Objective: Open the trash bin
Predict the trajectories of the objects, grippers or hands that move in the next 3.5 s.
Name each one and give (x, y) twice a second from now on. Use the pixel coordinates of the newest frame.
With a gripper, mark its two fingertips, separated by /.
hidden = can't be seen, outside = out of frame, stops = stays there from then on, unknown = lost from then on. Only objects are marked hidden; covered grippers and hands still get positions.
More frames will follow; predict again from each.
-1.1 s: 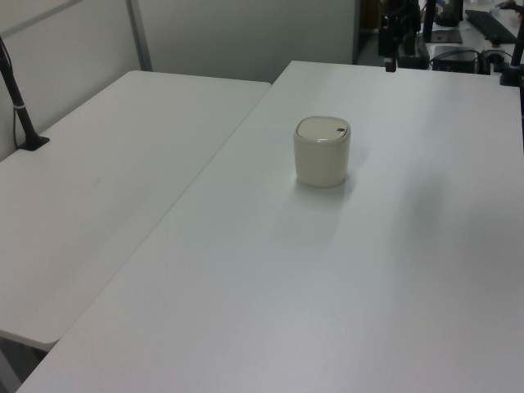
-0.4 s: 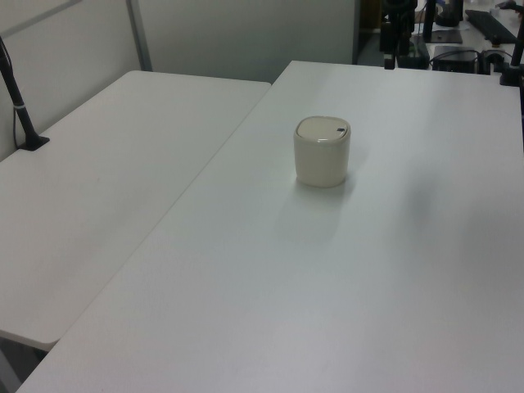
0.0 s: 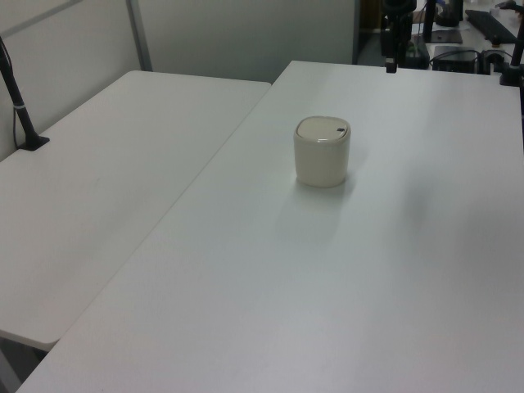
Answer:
gripper: (400, 64)/(392, 73) (365, 80)/(365, 80) (340, 111)/(340, 111) (339, 125)/(339, 125) (339, 130)/(339, 130) (340, 132)/(339, 132) (365, 110)/(364, 114) (398, 59)/(392, 75)

